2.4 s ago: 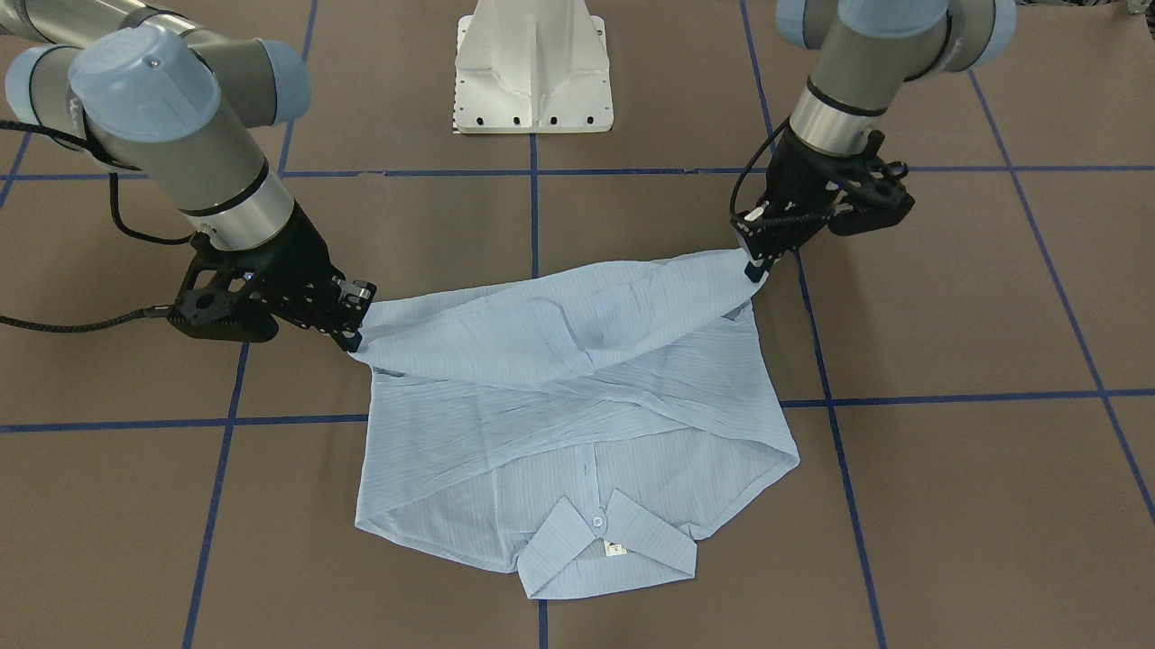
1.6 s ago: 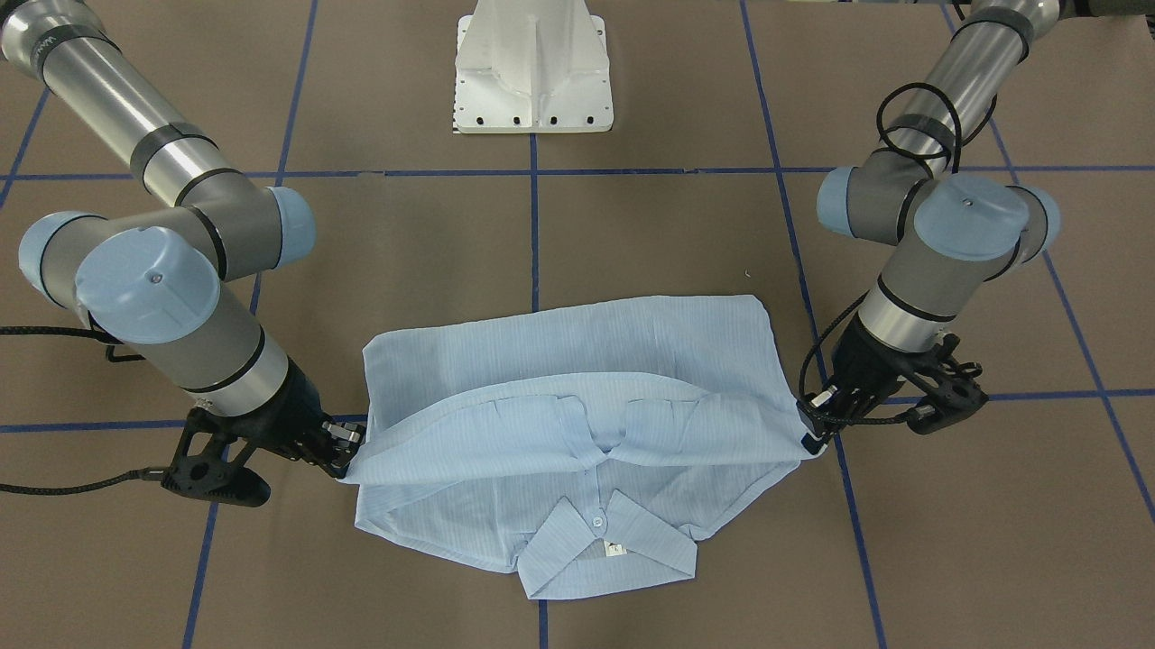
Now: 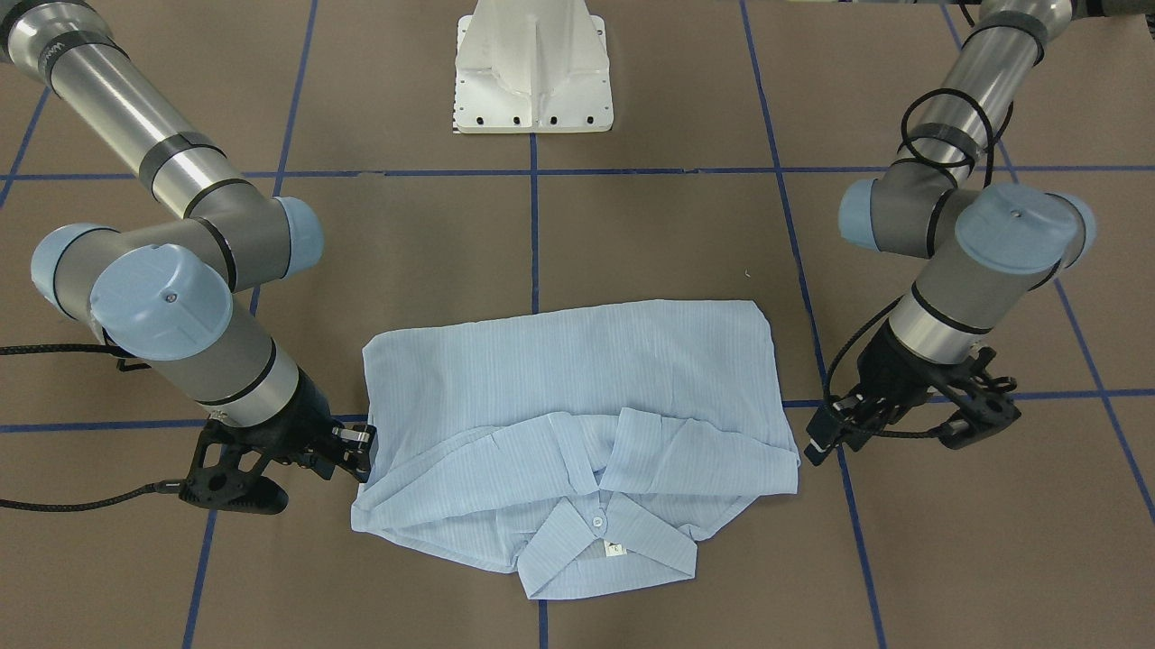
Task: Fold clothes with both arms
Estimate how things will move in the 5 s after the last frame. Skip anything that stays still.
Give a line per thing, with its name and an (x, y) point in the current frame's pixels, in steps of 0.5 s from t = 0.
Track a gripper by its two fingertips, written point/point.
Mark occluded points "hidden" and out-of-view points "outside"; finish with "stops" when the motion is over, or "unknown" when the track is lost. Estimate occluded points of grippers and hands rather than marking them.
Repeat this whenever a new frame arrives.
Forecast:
light blue shirt: (574, 436) (574, 436) (574, 436) (574, 436) (574, 436) (574, 436) (548, 415) (465, 350) (406, 294) (401, 254) (399, 238)
robot's left gripper: (846, 448)/(812, 459) (877, 399)/(824, 412) (877, 390)/(823, 403) (878, 391)/(825, 404) (881, 390)/(828, 404) (884, 390)/(831, 404) (885, 389)/(832, 403) (890, 383)/(838, 397) (888, 378)/(835, 390) (882, 369)/(829, 380) (776, 328)/(723, 338)
robot's right gripper: (365, 475)/(332, 473) (391, 399)/(326, 400) (386, 333)/(326, 337) (398, 337)/(344, 342) (401, 354)/(359, 357) (384, 358)/(382, 358) (371, 318)/(370, 318) (289, 232)/(288, 232) (293, 106)/(293, 106) (345, 37)/(328, 45) (408, 81)/(357, 108)

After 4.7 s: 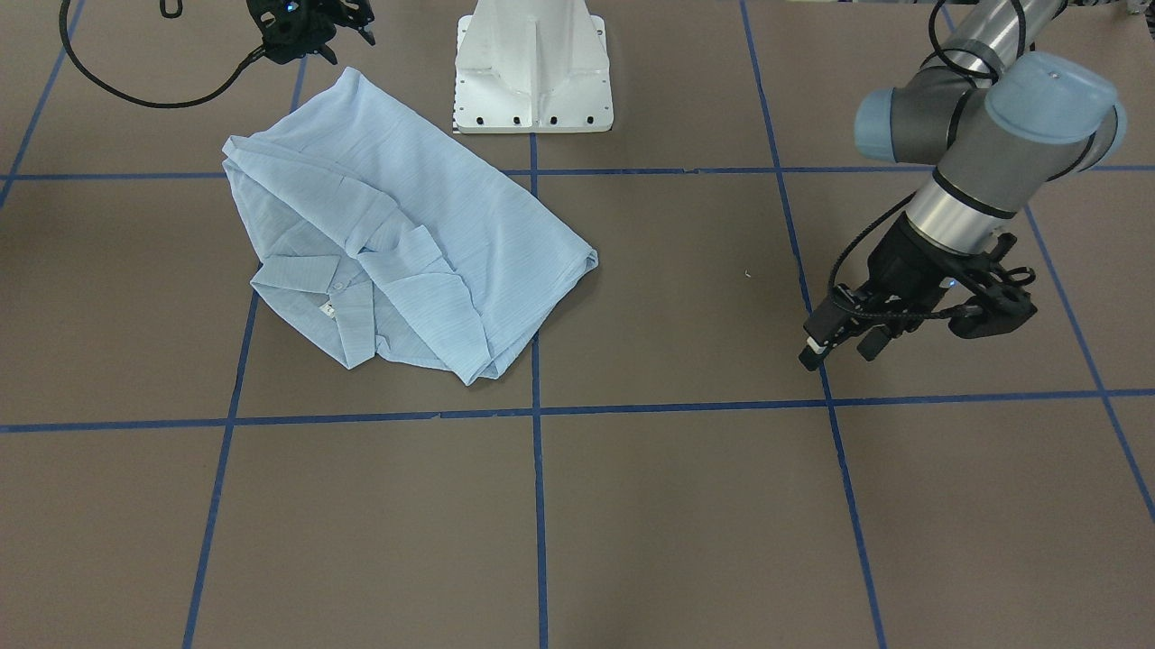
light blue shirt: (399, 238) (399, 238) (399, 238) (399, 238) (399, 238) (423, 251) (469, 283) (498, 326) (527, 368) (535, 379) (535, 380)
robot's left gripper: (862, 360)/(808, 368) (707, 304)/(655, 316) (605, 249)/(554, 258) (598, 247)/(553, 255) (584, 256)/(572, 258) (590, 266)/(589, 266) (654, 352)/(653, 352) (651, 484)/(650, 484) (660, 533)/(658, 533) (725, 551)/(690, 561) (850, 497)/(786, 507)
robot's right gripper: (370, 45)/(340, 60) (406, 108)/(350, 136) (372, 160)/(310, 183) (374, 165)/(311, 189) (374, 168)/(312, 191) (373, 175)/(311, 197) (377, 183)/(315, 204) (386, 189)/(324, 210) (389, 195)/(327, 215) (425, 220)/(362, 239) (483, 246)/(419, 261)

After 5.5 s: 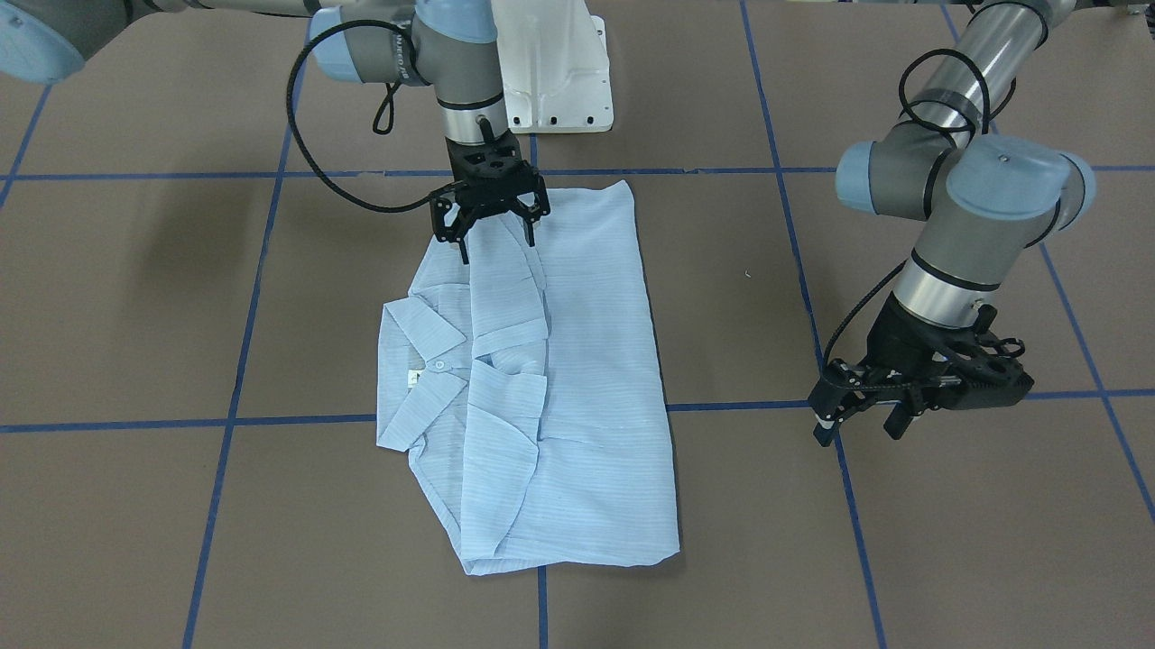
robot's left gripper: (887, 437)/(822, 443) (887, 434)/(822, 439) (886, 433)/(821, 439) (884, 433)/(820, 439) (883, 433)/(818, 439) (880, 432)/(816, 438) (875, 432)/(811, 438) (866, 429)/(804, 436) stops
robot's right gripper: (527, 247)/(467, 263) (551, 263)/(497, 280) (547, 259)/(496, 276) (540, 260)/(490, 277) (531, 263)/(481, 279) (515, 271)/(464, 287) (485, 275)/(431, 293) (379, 260)/(317, 276) (327, 262)/(257, 277) (455, 317)/(389, 340) (516, 371)/(454, 395)

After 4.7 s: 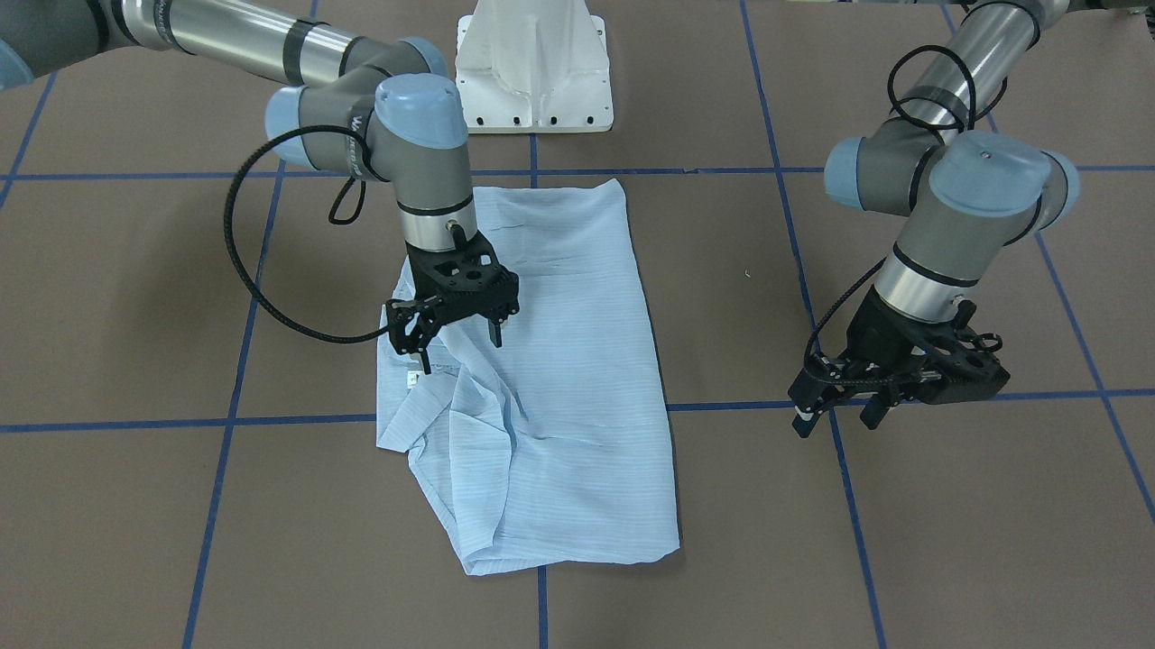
light blue shirt: (536, 382) (536, 382) (536, 382) (530, 382) (516, 382) stops
robot's left gripper: (863, 427)/(800, 433) (865, 427)/(802, 434) (864, 428)/(802, 434) (862, 428)/(799, 434) (859, 427)/(796, 433) (849, 418)/(787, 423) (730, 294)/(676, 298) (635, 208)/(587, 219) (623, 207)/(580, 221) (610, 208)/(585, 216) (602, 203)/(587, 208)
robot's right gripper: (490, 344)/(425, 368) (516, 382)/(462, 402) (489, 403)/(474, 408) (431, 430)/(431, 430) (375, 435)/(350, 442) (410, 409)/(340, 433) (434, 345)/(364, 371) (443, 312)/(376, 335) stops

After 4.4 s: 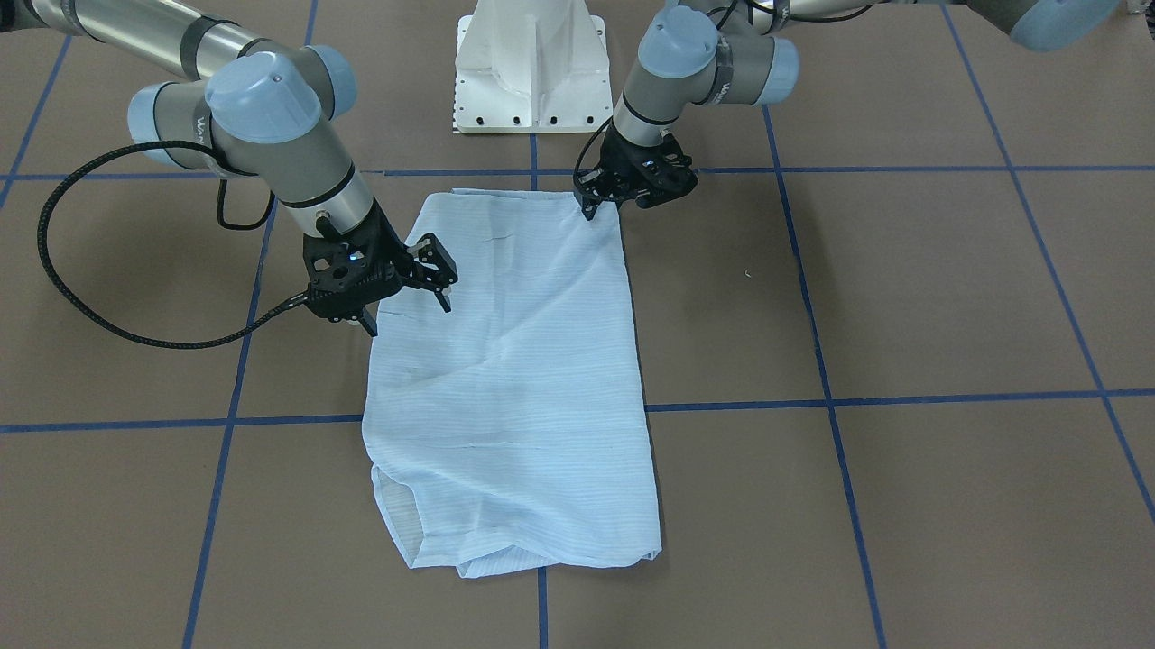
robot's left gripper: (610, 209)/(585, 217) (606, 203)/(583, 211) (599, 192)/(599, 192) (605, 191)/(605, 191) stops
robot's right gripper: (445, 310)/(378, 332) (445, 310)/(379, 332) (465, 294)/(400, 314) (511, 247)/(453, 253) (500, 221)/(446, 210) (489, 213)/(440, 192) stops

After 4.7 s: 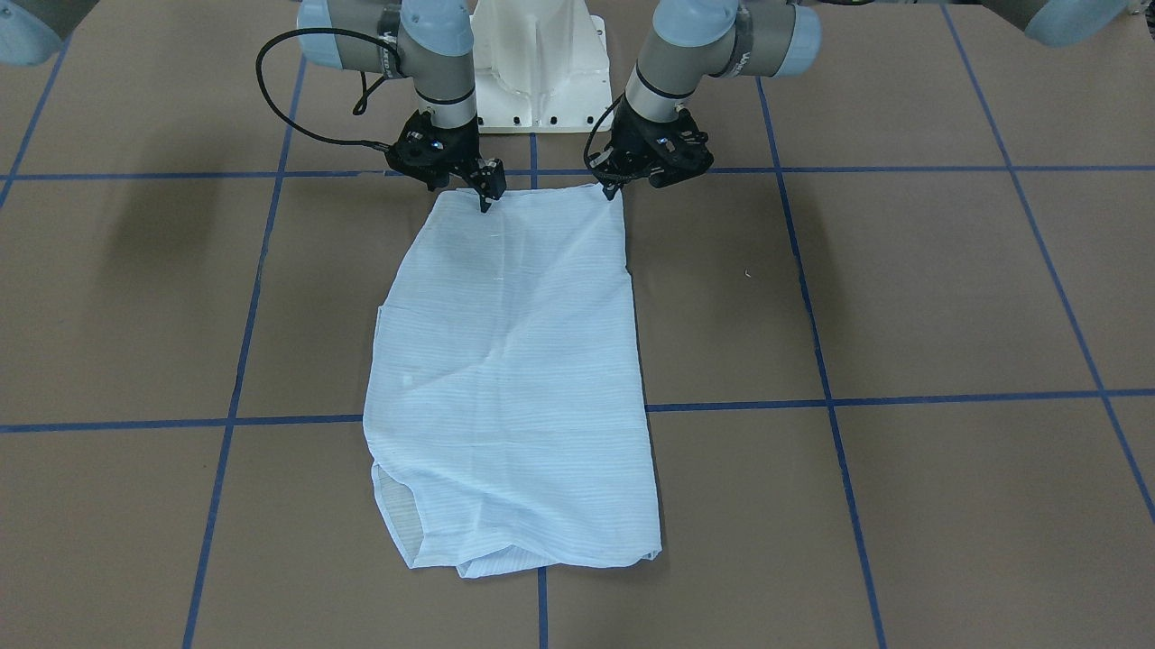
light blue shirt: (512, 384) (512, 384) (512, 384) (512, 384) (512, 384) (514, 366) (518, 326) (522, 286) (523, 266) (524, 264) (526, 286)
robot's left gripper: (608, 197)/(607, 197) (608, 198)/(608, 198) (609, 199)/(608, 199) (609, 200)/(609, 200) (610, 201)/(610, 201) (610, 201)/(609, 201) (603, 187)/(603, 187) (594, 116)/(593, 116) (597, 63)/(597, 63) (619, 113)/(619, 113) (638, 212)/(637, 212)
robot's right gripper: (484, 210)/(436, 191) (483, 209)/(438, 190) (483, 209)/(441, 192) (480, 211)/(444, 197) (471, 210)/(456, 204) (467, 207)/(466, 207) (467, 194)/(466, 194) (463, 132)/(462, 131) (467, 79)/(467, 79) (467, 139)/(467, 139) (472, 244)/(471, 244)

